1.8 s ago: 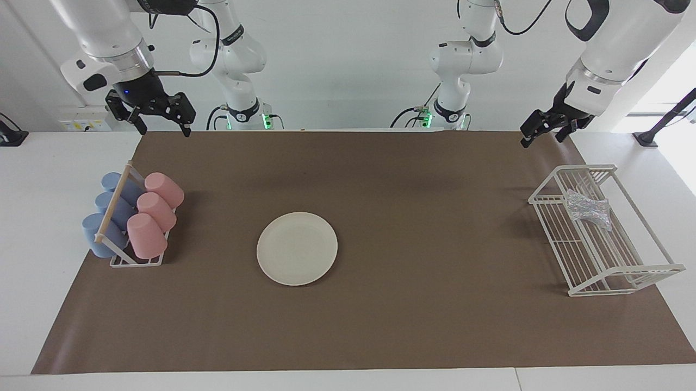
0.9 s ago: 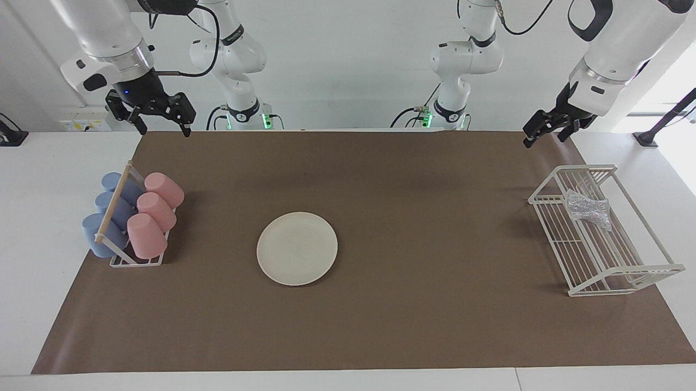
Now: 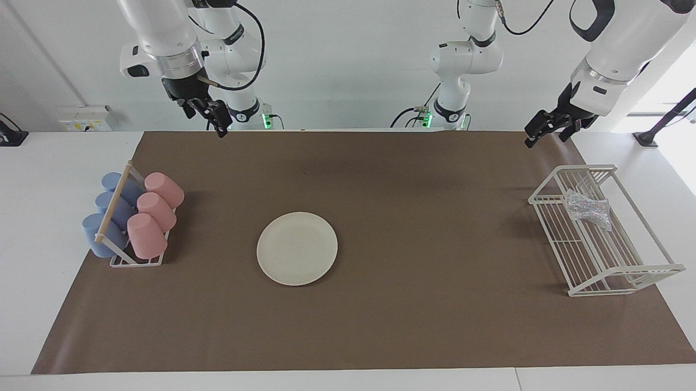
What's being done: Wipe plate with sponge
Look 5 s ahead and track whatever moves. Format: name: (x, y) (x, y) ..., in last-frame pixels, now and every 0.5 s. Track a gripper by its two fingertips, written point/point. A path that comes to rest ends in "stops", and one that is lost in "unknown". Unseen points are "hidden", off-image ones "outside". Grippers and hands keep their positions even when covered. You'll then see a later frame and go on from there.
silver mesh sponge: (588, 210) (588, 210) (588, 210) (588, 210) (589, 210) (591, 210) (599, 210) hidden (527, 148) (487, 135) (443, 127)
robot's left gripper: (530, 144)/(561, 138) (526, 157)/(561, 149) (535, 190)/(572, 179) (560, 208)/(596, 197) (564, 214)/(599, 202) (575, 215)/(596, 207) (588, 212)/(589, 211) (582, 182)/(584, 181) (542, 145)/(543, 144) (518, 129)/(518, 129) (461, 126)/(461, 127)
robot's right gripper: (200, 116)/(228, 135) (238, 105)/(252, 131) (240, 105)/(252, 131) (239, 111)/(248, 137) (245, 114)/(253, 140) (273, 107)/(277, 134) (288, 105)/(290, 132) (301, 103)/(304, 129) (313, 104)/(316, 131) (352, 112)/(353, 139) (345, 104)/(346, 131)

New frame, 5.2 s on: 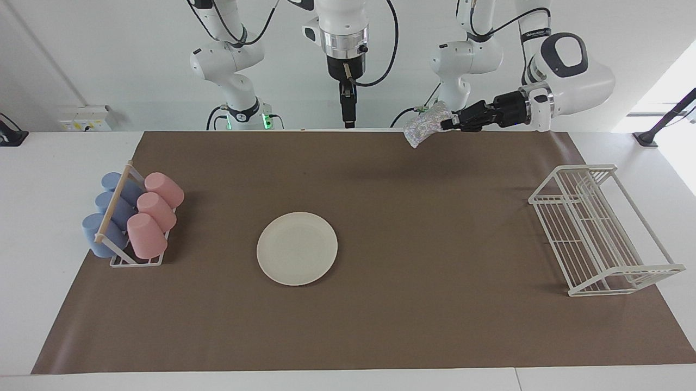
silver mesh sponge: (426, 125) (407, 122) (394, 119) (388, 118) (391, 119) (393, 119) (394, 118) (393, 120) (385, 129) (350, 164) (324, 219)
robot's left gripper: (445, 126)/(445, 127) (424, 125)/(424, 125) (404, 122)/(404, 123) (405, 122)/(405, 123) (405, 122)/(405, 123) (405, 122)/(404, 123) (405, 123)/(405, 123) (406, 120)/(405, 126) (414, 114)/(410, 128) (436, 127)/(438, 139) (453, 146)/(465, 153)
robot's right gripper: (349, 102)/(349, 129) (364, 106)/(365, 130) (383, 100)/(385, 123) (379, 103)/(380, 126) (384, 109)/(386, 125) (385, 118)/(385, 119) (384, 119)/(385, 119) (383, 120)/(383, 120) (374, 128)/(374, 128) (330, 177)/(330, 178) (312, 221)/(312, 221)

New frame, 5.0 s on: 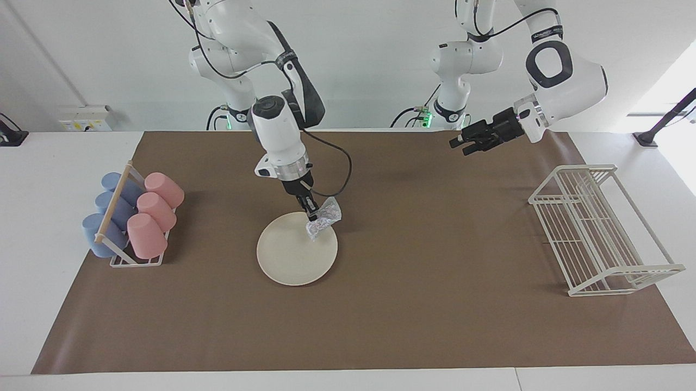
silver mesh sponge: (324, 218) (314, 230) (310, 233) (282, 243) (310, 235) (303, 236) (291, 240) (325, 227) (353, 207) (383, 185) (409, 158)
robot's left gripper: (452, 145)/(464, 152) (467, 161)/(488, 163) (474, 166)/(499, 167) (477, 168)/(503, 169) (478, 169)/(503, 169) (478, 169)/(503, 169) (478, 170)/(503, 170) (478, 170)/(504, 170) (478, 171)/(503, 170) (455, 165)/(469, 168) (448, 143)/(452, 156)
robot's right gripper: (313, 220)/(313, 220) (303, 234)/(303, 234) (297, 242)/(297, 242) (275, 249)/(275, 249) (309, 237)/(310, 237) (290, 244)/(290, 244) (278, 248)/(279, 248) (315, 235)/(315, 235) (322, 233)/(322, 233) (369, 189)/(370, 189) (399, 160)/(399, 160)

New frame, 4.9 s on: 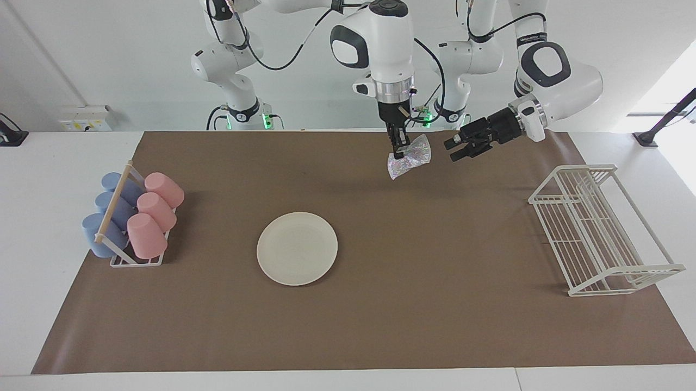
silver mesh sponge: (410, 157) (404, 161) (401, 162) (399, 164) (401, 164) (409, 167) (429, 168) (464, 166) (521, 163) (578, 165) (594, 189)
robot's left gripper: (447, 146)/(453, 158) (433, 139)/(439, 156) (416, 148)/(424, 163) (414, 158)/(415, 158) (415, 157)/(415, 158) (420, 161)/(421, 161) (447, 162)/(447, 162) (479, 162)/(480, 162) (521, 151)/(522, 150) (576, 154)/(577, 153) (595, 183)/(596, 182)
robot's right gripper: (398, 160)/(398, 160) (392, 163)/(392, 163) (390, 164)/(390, 164) (390, 164)/(390, 164) (387, 161)/(390, 169) (313, 152)/(334, 172) (197, 124)/(230, 139) (165, 125)/(205, 130) (147, 134)/(187, 135) (141, 135)/(182, 134) (141, 134)/(181, 132)

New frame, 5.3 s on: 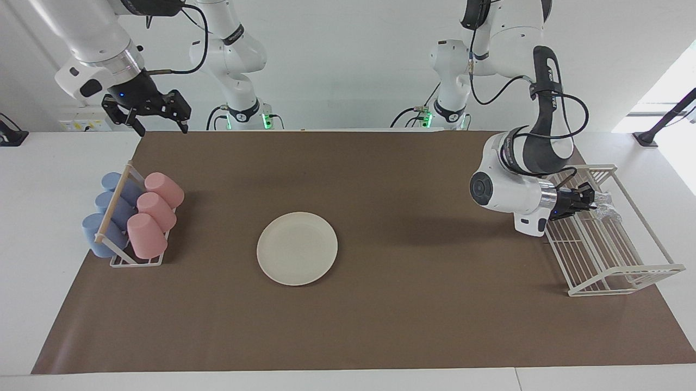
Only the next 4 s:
silver mesh sponge: (605, 205) (601, 211) (593, 215) stops
robot's left gripper: (595, 206)/(596, 205) (589, 211)/(590, 210) (578, 218)/(591, 207) (562, 223)/(590, 200) (558, 205)/(590, 183) (555, 173)/(587, 158) (536, 139)/(566, 129) (524, 139)/(554, 131) (522, 144)/(554, 137)

